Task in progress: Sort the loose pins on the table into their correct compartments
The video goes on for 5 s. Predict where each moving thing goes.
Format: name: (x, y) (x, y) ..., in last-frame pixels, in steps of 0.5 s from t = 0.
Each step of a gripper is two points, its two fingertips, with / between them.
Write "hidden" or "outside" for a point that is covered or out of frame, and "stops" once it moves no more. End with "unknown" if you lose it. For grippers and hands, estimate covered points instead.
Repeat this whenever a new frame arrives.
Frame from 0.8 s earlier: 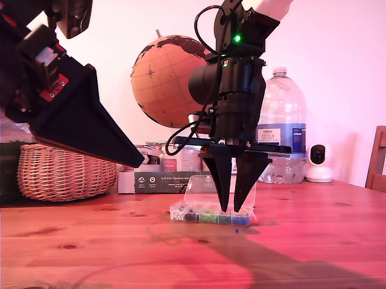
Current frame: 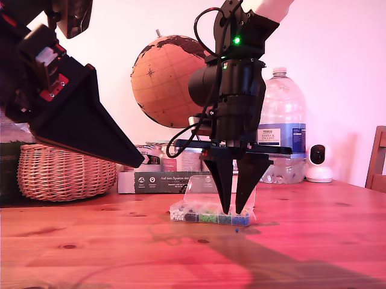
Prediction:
robot's right gripper: (228, 215)/(238, 215) (231, 228)/(240, 228) (233, 227)/(242, 227) (229, 230)/(238, 230) (232, 233)/(241, 233) (235, 233)/(238, 233) (235, 232)/(236, 232) (237, 232)/(238, 232) (234, 208)/(235, 208) (237, 202)/(238, 202) (241, 199)/(241, 199)

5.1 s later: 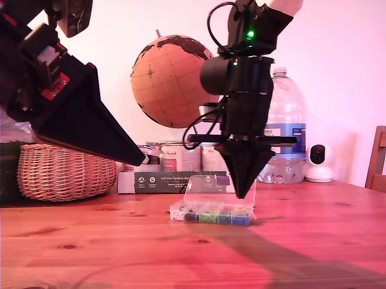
robot's left gripper: (141, 162)/(141, 162) (141, 162)/(141, 162) (141, 161)/(141, 161) (141, 161)/(141, 161) (141, 162)/(141, 161) (141, 161)/(141, 161) (142, 159)/(142, 159) (134, 140)/(134, 140) (103, 54)/(103, 54) (94, 58)/(95, 57) (67, 31)/(67, 31)
robot's right gripper: (242, 199)/(243, 199) (240, 199)/(240, 199) (239, 203)/(240, 203) (239, 204)/(240, 204) (241, 208)/(244, 208) (242, 208)/(243, 208) (230, 151)/(230, 151) (222, 62)/(222, 62) (253, 87)/(254, 88) (302, 76)/(302, 77) (342, 32)/(342, 32)

